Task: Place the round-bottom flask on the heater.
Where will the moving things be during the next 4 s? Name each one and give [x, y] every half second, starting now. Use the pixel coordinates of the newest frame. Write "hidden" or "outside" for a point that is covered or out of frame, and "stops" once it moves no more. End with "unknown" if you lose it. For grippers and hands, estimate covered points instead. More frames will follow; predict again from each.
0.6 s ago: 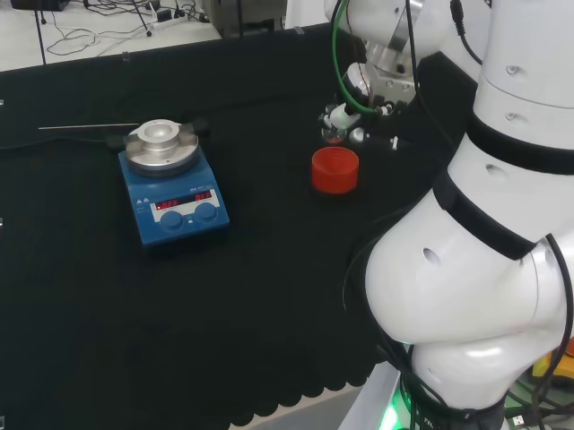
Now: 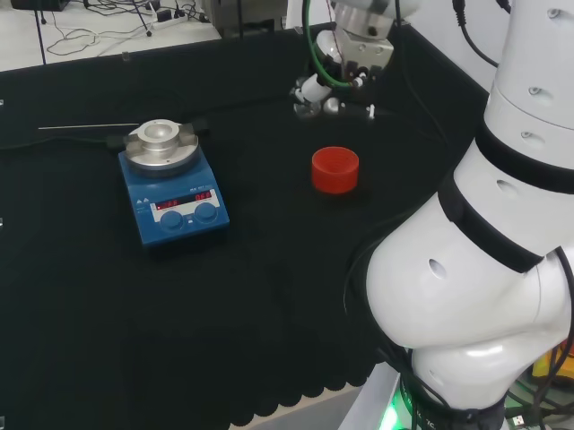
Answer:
round-bottom glass flask: [309, 102] [267, 96] [226, 90] [193, 91] [175, 102] [165, 111] [160, 118] stops
robot's hand: [292, 92] [253, 76] [205, 69] [163, 80] [147, 94] [138, 102] [133, 108] [128, 110] [134, 112]

